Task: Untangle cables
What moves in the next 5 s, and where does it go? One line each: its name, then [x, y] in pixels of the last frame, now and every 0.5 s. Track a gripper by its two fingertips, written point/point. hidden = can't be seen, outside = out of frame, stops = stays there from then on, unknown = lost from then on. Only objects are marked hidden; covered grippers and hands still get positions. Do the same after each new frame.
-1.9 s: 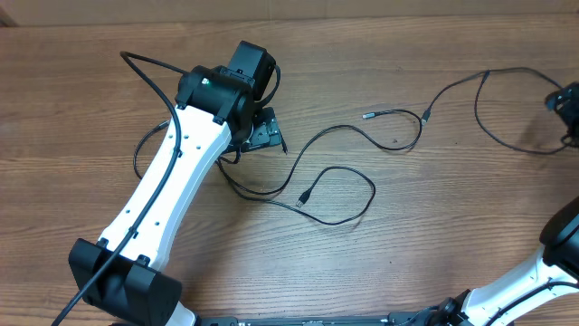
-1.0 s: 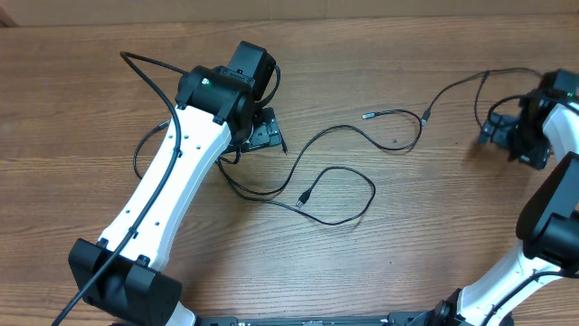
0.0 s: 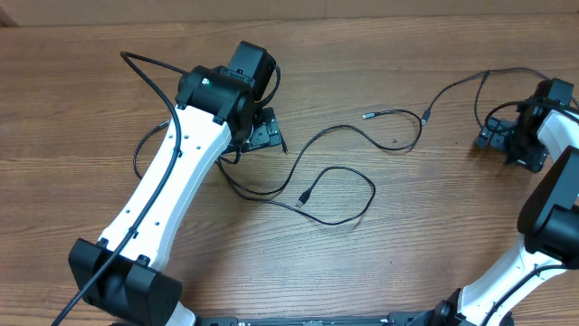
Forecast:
black cable with dark plugs: [512, 105] [512, 105] [512, 105] [512, 105] [512, 106] [511, 107] [511, 105] [514, 92] [516, 79] [519, 69] [519, 64]
robot's right gripper: [481, 142]/[519, 161] [485, 130]/[523, 147] [489, 119]/[526, 136] [486, 132]/[523, 149] [483, 138]/[520, 156] [474, 144]/[512, 161] [479, 132]/[517, 149] [482, 124]/[519, 140] [488, 105]/[525, 120] [492, 92]/[529, 106] [498, 84]/[535, 99]

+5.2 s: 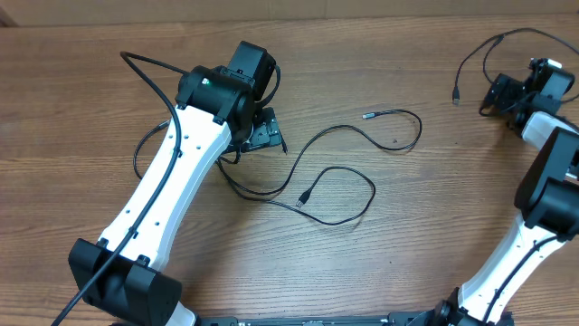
robot's right gripper: [499, 82]/[536, 98] [509, 50]/[558, 62] [403, 98]/[444, 94] [371, 148]/[409, 140] [336, 188]/[357, 159] [302, 198]/[314, 160] [283, 212]/[289, 175] [275, 210]/[280, 175] [265, 215]/[267, 186] [264, 214]/[266, 187] [264, 200]/[264, 200]

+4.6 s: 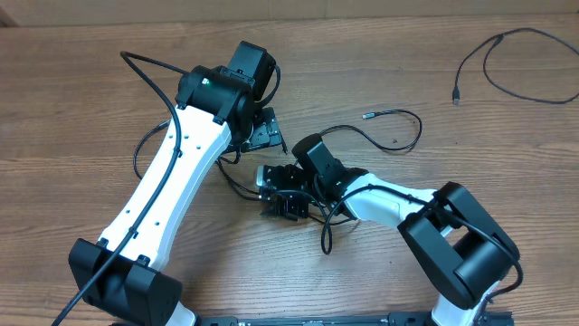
black cable with silver plug: [291, 152] [296, 149] [306, 143] [341, 127] [376, 110] [394, 101] [404, 91] [392, 94] [470, 128] [502, 142] [518, 154]
robot's right gripper: [264, 212]/[265, 187] [263, 199]/[263, 199] [283, 171]/[283, 171] [325, 129]/[326, 129] [373, 71]/[373, 71] [443, 64]/[443, 64] [427, 36]/[427, 36] [469, 36]/[469, 36] [540, 56]/[540, 56] outside outside

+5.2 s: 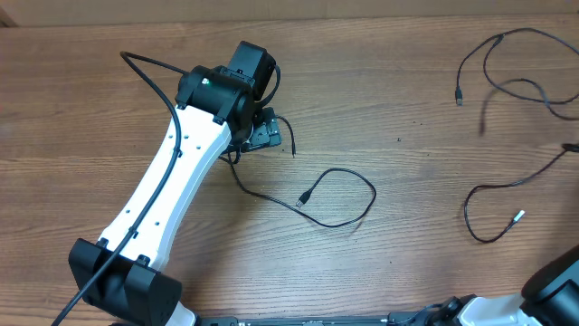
black cable with silver plug: [523, 158] [530, 160] [530, 160] [530, 160] [530, 160] [530, 160] [525, 160] [518, 158] [514, 149] stops
robot's right gripper: outside outside [554, 124]/outside [480, 157]/[514, 183] [475, 169]/[512, 195] [467, 172]/[503, 199] [457, 165]/[491, 190] [448, 155]/[477, 180] [460, 124]/[489, 146] [463, 118]/[490, 142] [456, 137]/[488, 158]

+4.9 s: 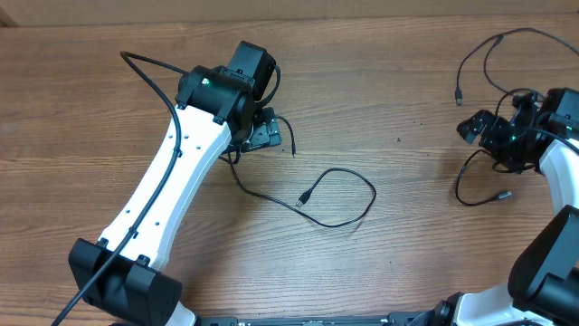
black cable with silver plug: [513, 148] [513, 148] [507, 143] [504, 140] [506, 141] [507, 141] [507, 141] [507, 141] [507, 141] [511, 134] [515, 127]
robot's right gripper: [460, 129]/[492, 149] [439, 142]/[470, 161] [425, 119]/[454, 136] [427, 107]/[455, 126] [439, 93]/[470, 112] [422, 151]/[460, 171] [405, 172]/[443, 192] [402, 182]/[437, 203] [410, 170]/[445, 191] [415, 146]/[449, 166] [428, 125]/[459, 147]

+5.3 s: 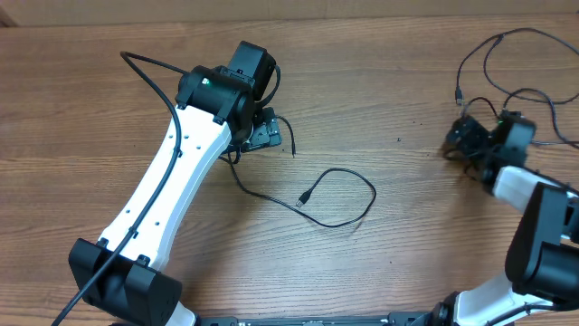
robot's right gripper: [457, 125]/[486, 150] [473, 108]/[506, 131] [467, 99]/[501, 119] [414, 135]/[443, 155] [354, 200]/[388, 206] [329, 222]/[361, 212] [316, 231]/[340, 204] [319, 238]/[338, 210] [309, 244]/[324, 215] [310, 230]/[310, 230] [310, 227]/[310, 227]

